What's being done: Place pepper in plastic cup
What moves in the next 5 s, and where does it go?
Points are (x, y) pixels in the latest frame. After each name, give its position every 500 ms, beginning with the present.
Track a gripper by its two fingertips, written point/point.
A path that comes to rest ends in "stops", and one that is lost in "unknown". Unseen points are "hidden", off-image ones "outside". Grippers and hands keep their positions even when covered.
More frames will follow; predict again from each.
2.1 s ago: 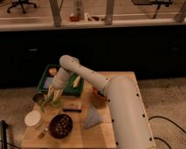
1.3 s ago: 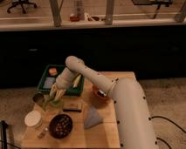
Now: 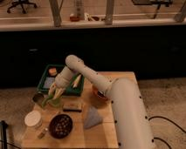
green chili pepper: (47, 100) (46, 101) (46, 100) (47, 101) (51, 103) (53, 103) stops
robot's right gripper: (51, 97)/(50, 97) (49, 99)/(49, 98) (52, 102)/(47, 96) (56, 104)/(45, 90) (57, 104)/(46, 89) (57, 104)/(46, 89) (57, 103)/(46, 88) stops

